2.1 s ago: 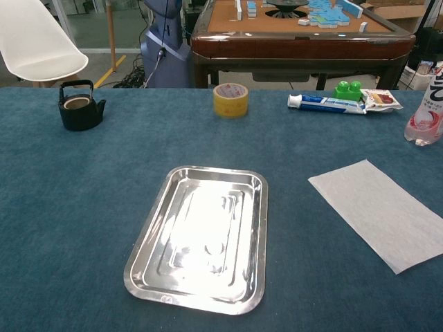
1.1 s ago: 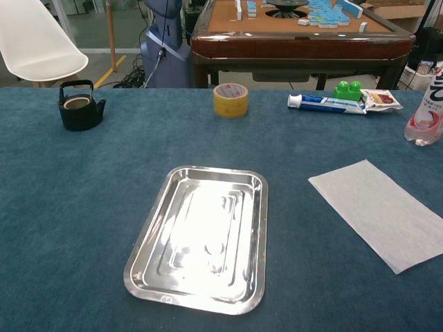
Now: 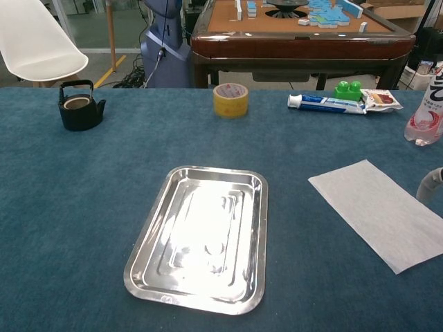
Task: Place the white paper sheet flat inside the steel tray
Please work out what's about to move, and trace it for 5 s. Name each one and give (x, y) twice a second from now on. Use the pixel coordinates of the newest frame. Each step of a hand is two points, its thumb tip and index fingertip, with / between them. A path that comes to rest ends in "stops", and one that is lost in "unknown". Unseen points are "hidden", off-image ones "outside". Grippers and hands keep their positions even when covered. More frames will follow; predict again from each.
white paper sheet: (384, 211) (384, 211) (384, 211) (384, 211) (384, 210) (381, 205) (376, 195) (375, 189) (370, 179) (346, 166) (308, 152)
silver five-fingered robot hand: (442, 247)/(420, 200) (434, 263)/(403, 212) (429, 269)/(399, 220) (419, 270)/(392, 222) (414, 267)/(387, 218) (405, 258)/(383, 212) (396, 234)/(382, 209) (394, 216)/(382, 208) (385, 185)/(375, 182) (350, 146)/(343, 145) (310, 122)/(305, 123)

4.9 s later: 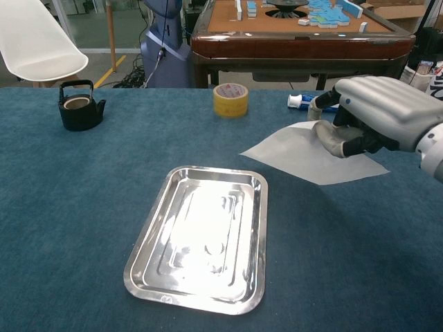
white paper sheet: (316, 153) (276, 147) (248, 142) (244, 155) (240, 161) (235, 163) (234, 162) (228, 172) (227, 172) (227, 173) (214, 200)
silver five-fingered robot hand: (318, 124)/(312, 125) (278, 114)/(275, 113) (257, 107)/(253, 103) (254, 120)/(249, 114) (250, 124)/(246, 118) (246, 127)/(241, 113) (238, 163)/(235, 118) (240, 170)/(231, 116) (235, 163)/(226, 104) (232, 154)/(222, 96) (231, 152)/(220, 92)

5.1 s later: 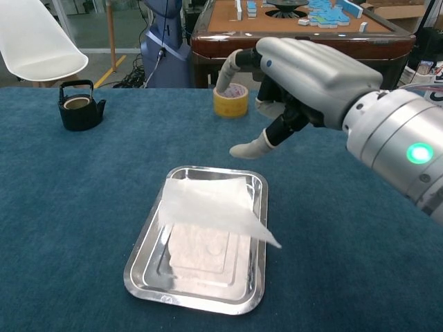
white paper sheet: (211, 207) (203, 225) (201, 229) (201, 229) (201, 229) (201, 229) (201, 229) (201, 229) (202, 230) stops
silver five-fingered robot hand: (230, 151)/(219, 91) (244, 162)/(230, 107) (261, 131)/(249, 126) (264, 138)/(253, 151) (251, 156)/(242, 169) (239, 165)/(232, 177) (234, 167)/(227, 180) (232, 169)/(226, 182) (234, 173)/(228, 185) (237, 172)/(231, 185) (272, 159)/(265, 167)

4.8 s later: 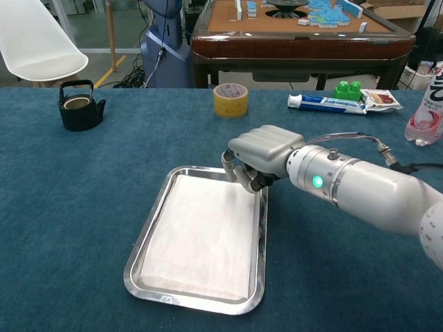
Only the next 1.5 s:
silver five-fingered robot hand: (238, 167)/(232, 181) (322, 146)/(316, 147) (372, 133)/(366, 127) outside

